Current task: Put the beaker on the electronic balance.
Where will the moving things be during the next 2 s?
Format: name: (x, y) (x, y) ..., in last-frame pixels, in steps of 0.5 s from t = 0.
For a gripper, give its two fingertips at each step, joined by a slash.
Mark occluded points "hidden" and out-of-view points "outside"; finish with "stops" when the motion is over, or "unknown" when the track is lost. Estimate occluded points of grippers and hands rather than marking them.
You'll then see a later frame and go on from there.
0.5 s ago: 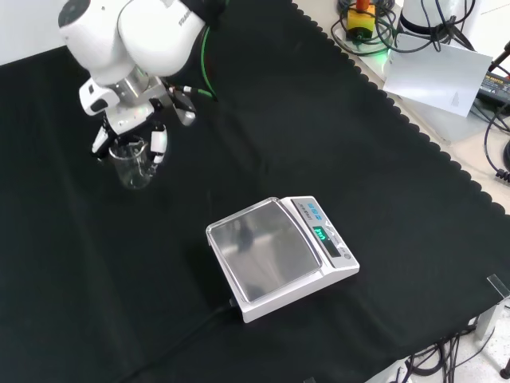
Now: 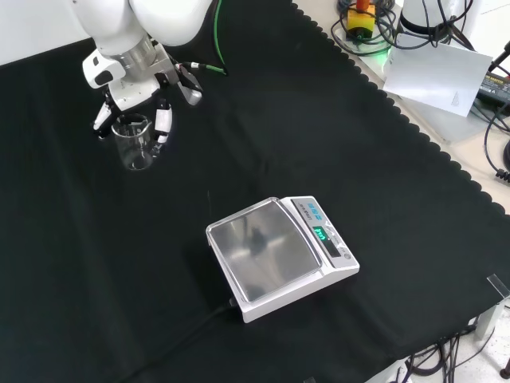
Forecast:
clear glass beaker: (134, 142) (156, 151) (214, 182) (256, 204) (268, 215)
robot gripper: (106, 137)/(155, 152) (128, 149)/(178, 159) (190, 188)/(239, 186) (233, 216)/(280, 203) (246, 227)/(291, 213)

